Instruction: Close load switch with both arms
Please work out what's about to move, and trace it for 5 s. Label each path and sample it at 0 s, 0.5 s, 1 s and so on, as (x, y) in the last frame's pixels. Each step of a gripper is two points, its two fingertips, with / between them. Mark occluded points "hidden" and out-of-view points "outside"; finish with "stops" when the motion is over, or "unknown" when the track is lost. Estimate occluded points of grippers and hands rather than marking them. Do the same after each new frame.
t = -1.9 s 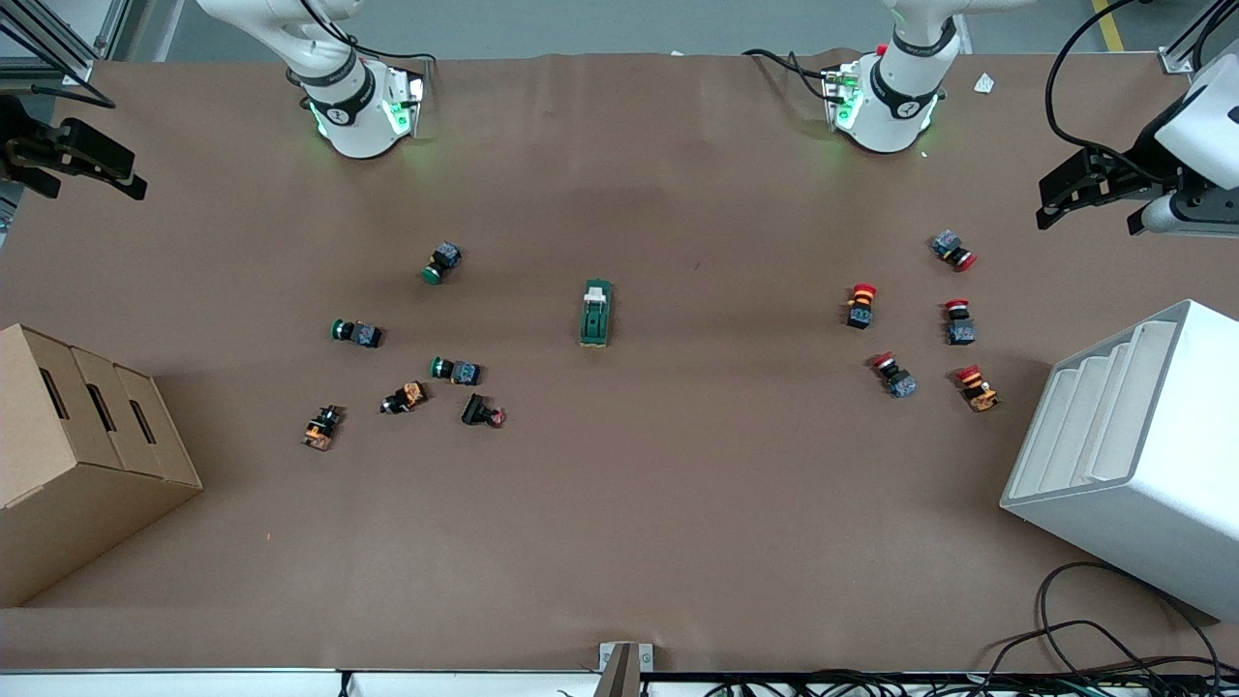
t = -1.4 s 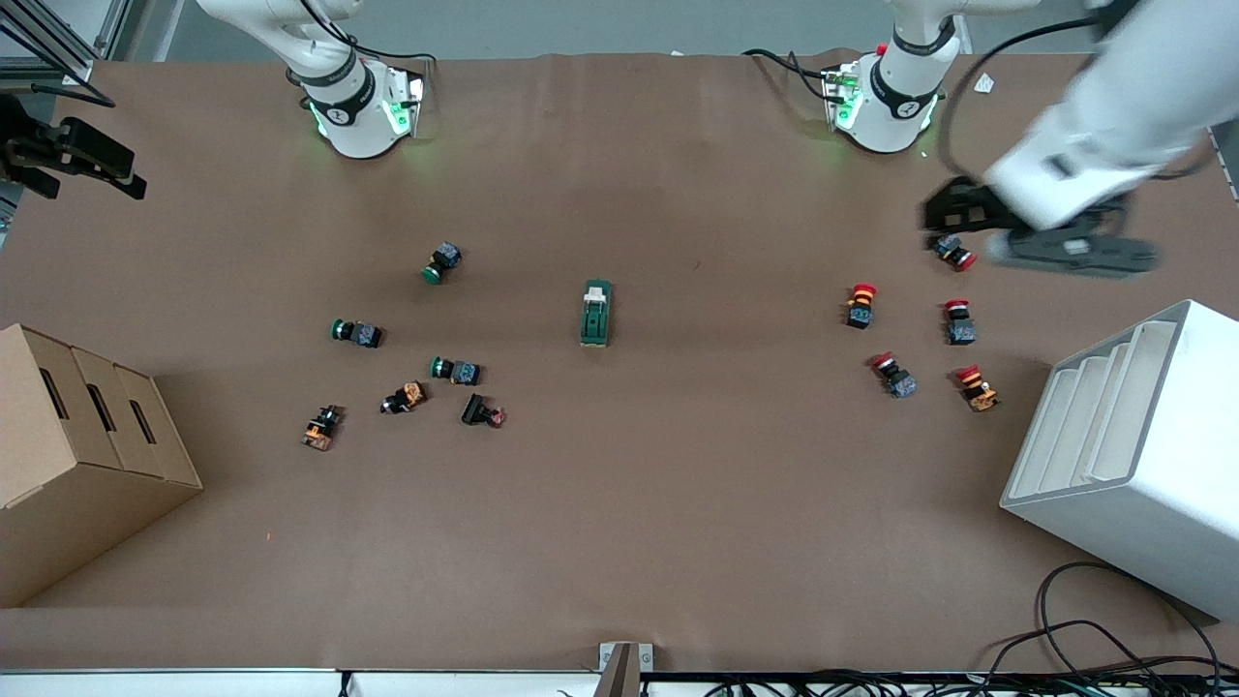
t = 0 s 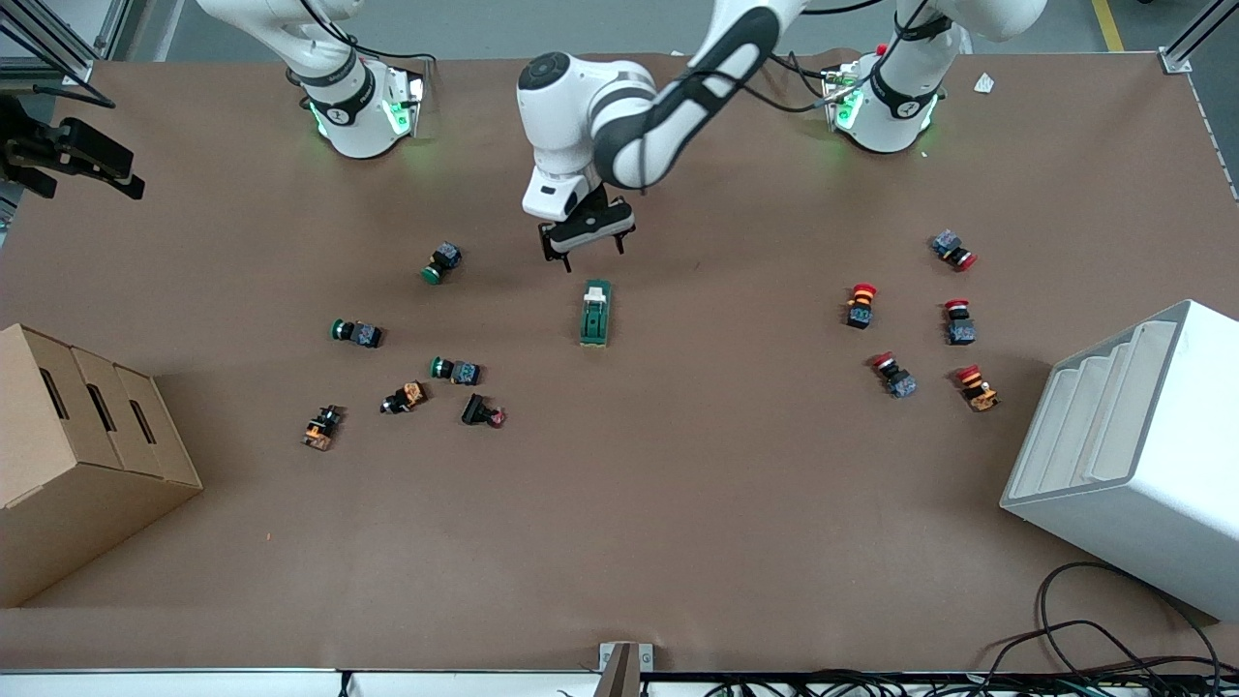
robot's left gripper: (569, 269)/(617, 252) (570, 285)/(615, 277) (565, 297)/(610, 299) (568, 298)/(613, 303) (576, 294)/(622, 299) stops
robot's right gripper: (56, 190)/(138, 191) (61, 191)/(142, 190) (55, 191)/(137, 191) (61, 200)/(142, 200) (139, 242)/(207, 252) (364, 250)/(418, 279) (512, 260)/(557, 290) (560, 272)/(597, 301) (586, 280)/(620, 307) (591, 288)/(624, 315) (593, 289)/(626, 317)

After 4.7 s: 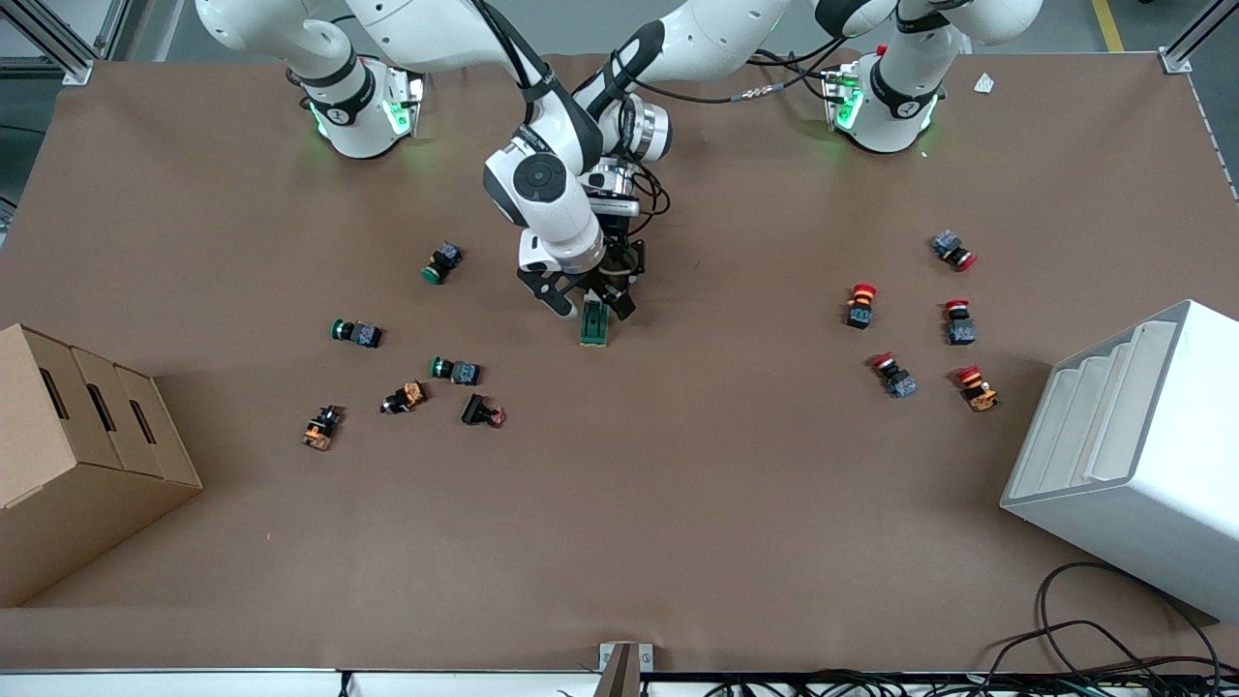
white lever of green load switch: (594, 294) (594, 294) hidden hidden hidden hidden hidden hidden hidden (592, 343) (592, 343)
robot's right gripper: (591, 288)/(624, 315) (593, 290)/(626, 318) (593, 312)/(626, 344) (595, 325)/(627, 357) (593, 333)/(627, 364) (593, 339)/(626, 369) (592, 349)/(625, 378) (593, 354)/(626, 382) (593, 358)/(627, 386) (557, 393)/(592, 419) (465, 411)/(509, 434)

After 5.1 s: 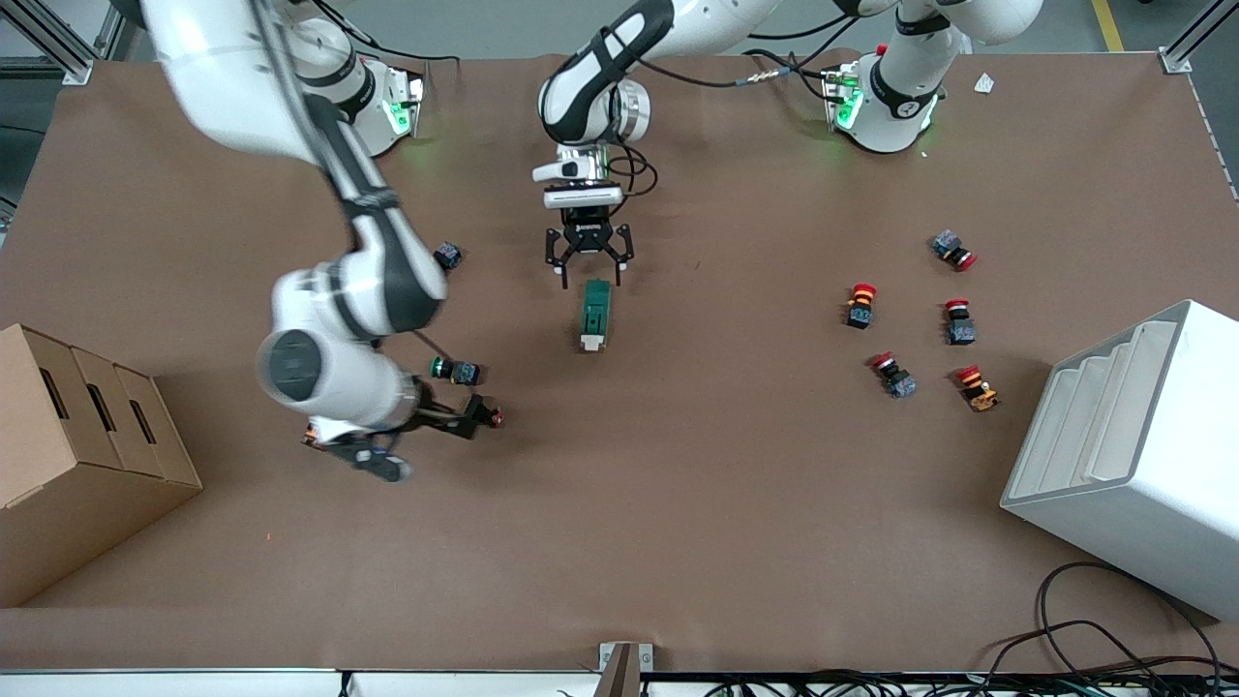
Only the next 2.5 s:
robot's left gripper: (567, 290)/(616, 286) (567, 304)/(622, 291) (652, 346)/(719, 330) (817, 366)/(892, 351) (956, 296)/(1039, 295) (1002, 230)/(1085, 231)
robot's right gripper: (419, 408)/(467, 429) (254, 392)/(314, 400) (148, 345)/(218, 349) (103, 323)/(177, 329) (97, 311)/(171, 317) (75, 280)/(151, 287)

